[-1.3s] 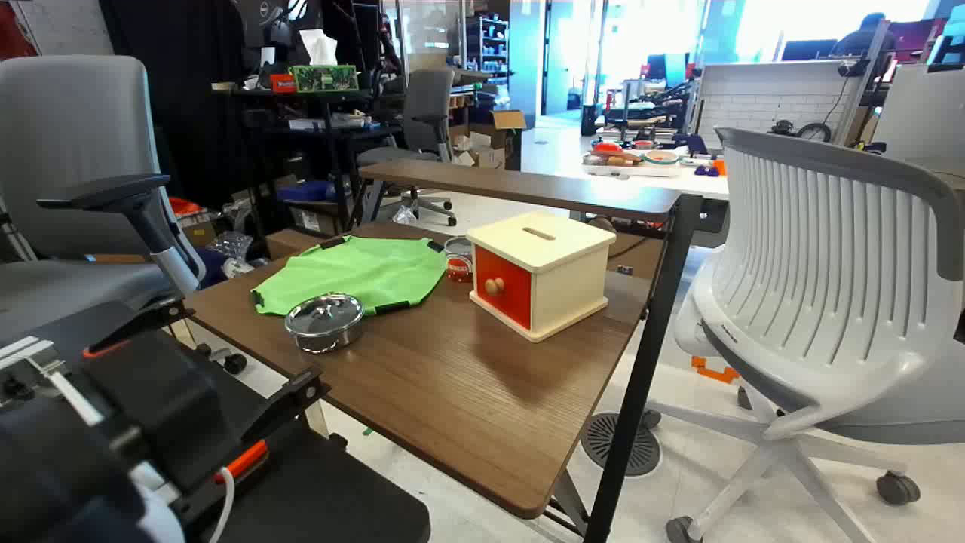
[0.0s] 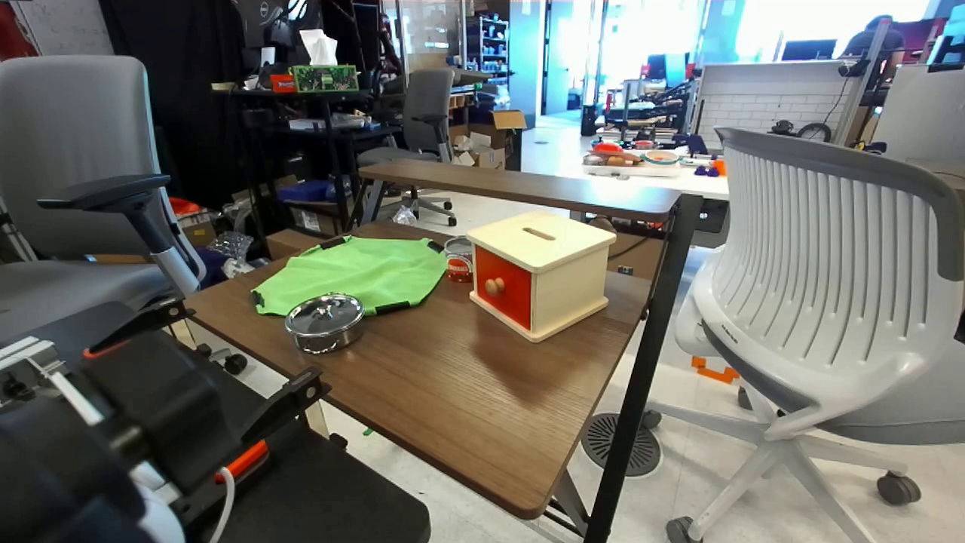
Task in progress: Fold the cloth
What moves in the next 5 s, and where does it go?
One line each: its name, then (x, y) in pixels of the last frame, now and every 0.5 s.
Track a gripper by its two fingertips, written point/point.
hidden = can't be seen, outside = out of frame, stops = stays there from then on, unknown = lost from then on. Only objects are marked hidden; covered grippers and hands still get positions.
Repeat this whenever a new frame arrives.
robot gripper: outside outside (204, 154)/(260, 157) (260, 215)/(297, 215) (293, 228)/(320, 225) (324, 240)/(341, 236) (328, 246)/(338, 243) (328, 248)/(334, 245) (322, 238)/(328, 235) (321, 230)/(327, 227) (328, 241)/(334, 238)

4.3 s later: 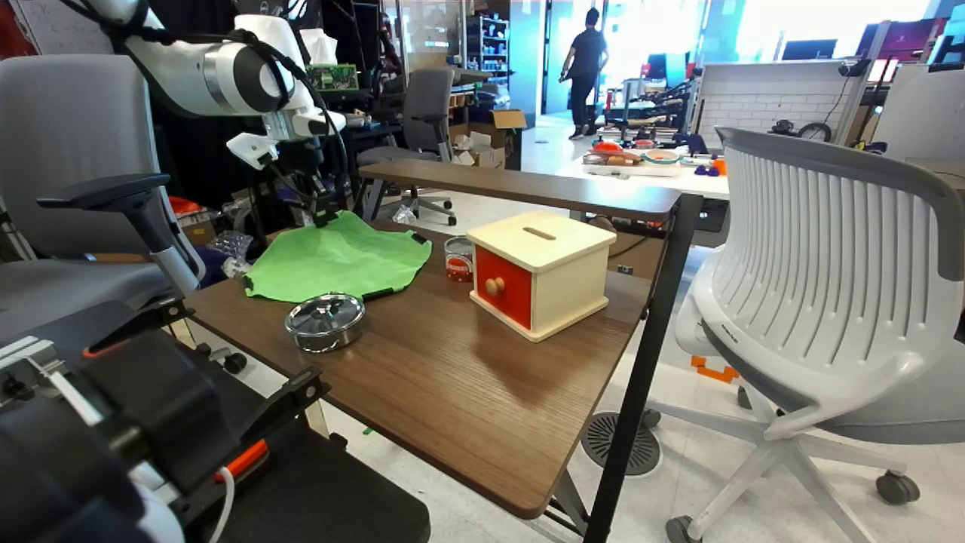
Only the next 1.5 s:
robot gripper: (318, 226)/(324, 223) (326, 237)/(332, 234) (334, 248)/(340, 245) (341, 258)/(347, 255)

